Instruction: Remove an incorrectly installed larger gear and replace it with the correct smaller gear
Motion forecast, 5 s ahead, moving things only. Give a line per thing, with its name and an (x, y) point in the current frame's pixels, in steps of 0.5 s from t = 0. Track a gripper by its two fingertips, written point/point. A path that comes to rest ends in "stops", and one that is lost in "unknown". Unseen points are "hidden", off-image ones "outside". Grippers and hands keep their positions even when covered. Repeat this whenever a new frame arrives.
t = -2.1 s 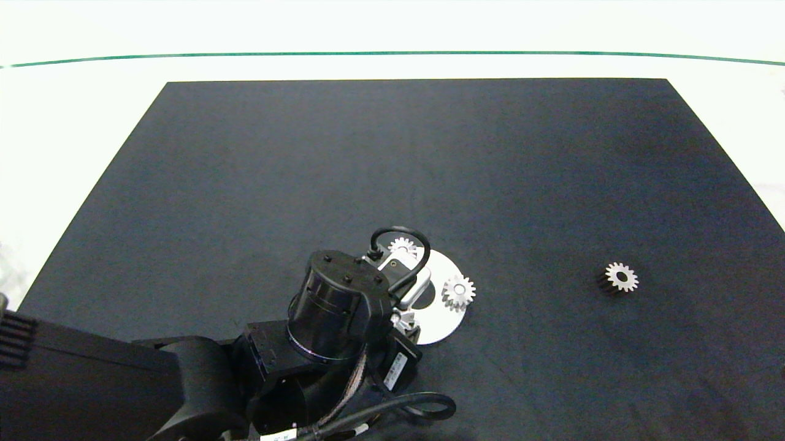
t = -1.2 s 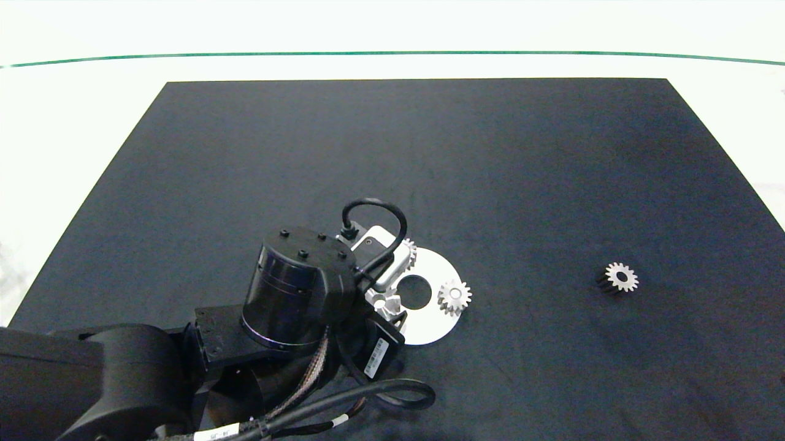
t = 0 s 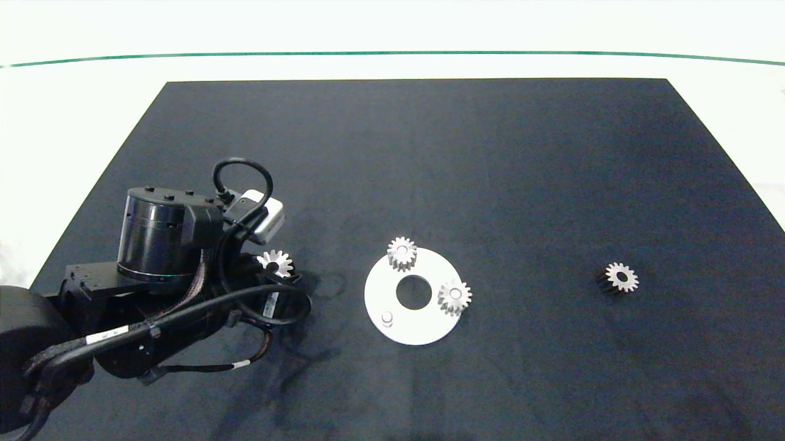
larger silver gear: (278, 268) (269, 277) (266, 282) (265, 285) stops
robot's left gripper: (278, 268)/(283, 271) (270, 279)/(275, 282) (241, 269)/(298, 299) (231, 263)/(291, 294) (188, 267)/(257, 304) (112, 270)/(195, 313) (65, 273)/(157, 320) (55, 278)/(148, 327) (54, 279)/(147, 328) (55, 284)/(148, 333) (56, 288)/(148, 336)
robot's right gripper: outside outside outside outside (772, 354)/outside (705, 327)/outside (643, 290)/(717, 277) (613, 276)/(680, 268) (601, 286)/(663, 278) (605, 282)/(658, 275) (610, 283)/(652, 277)

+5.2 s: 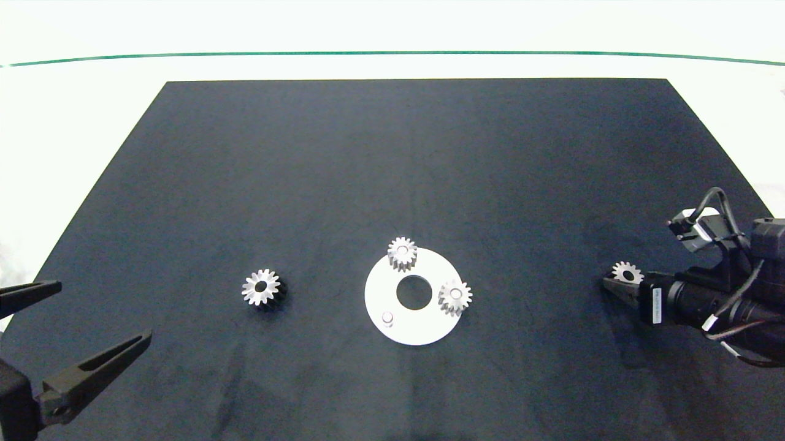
smaller silver gear: (623, 277) (627, 276) (631, 276) (633, 277) (637, 268) (598, 281) (547, 299) (491, 302) (446, 310) (424, 311) (406, 310)
robot's left gripper: (57, 291)/(149, 339) (59, 297)/(150, 346) (58, 299)/(149, 349) (59, 302)/(149, 351) (56, 308)/(147, 358) (5, 320)/(104, 371) outside outside outside outside outside
robot's right gripper: (611, 279)/(650, 274) (615, 280)/(644, 276) (621, 279)/(640, 277) (625, 282)/(638, 280) (631, 270)/(644, 268) (590, 282)/(602, 277) (540, 305)/(550, 297) (486, 309)/(496, 300) (440, 318)/(450, 308) (407, 317)/(418, 307) (395, 318)/(406, 307)

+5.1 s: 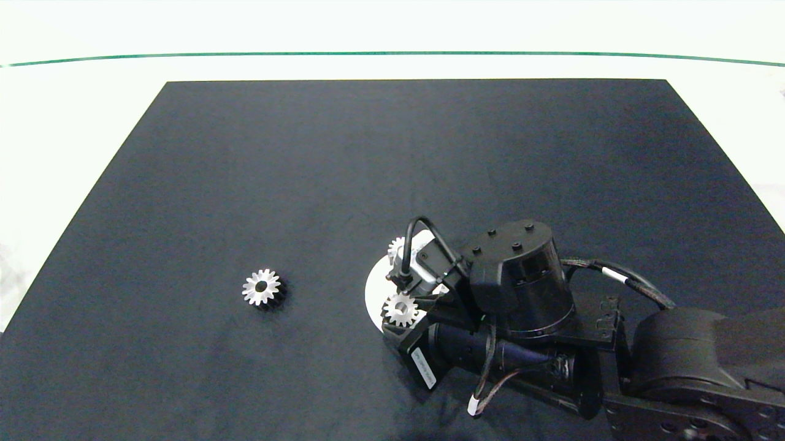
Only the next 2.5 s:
robot's right gripper: (394, 317)/(404, 306) (388, 315)/(399, 305) (384, 317)/(394, 307) (388, 325)/(398, 315) (368, 343)/(421, 290) (365, 339)/(419, 286)

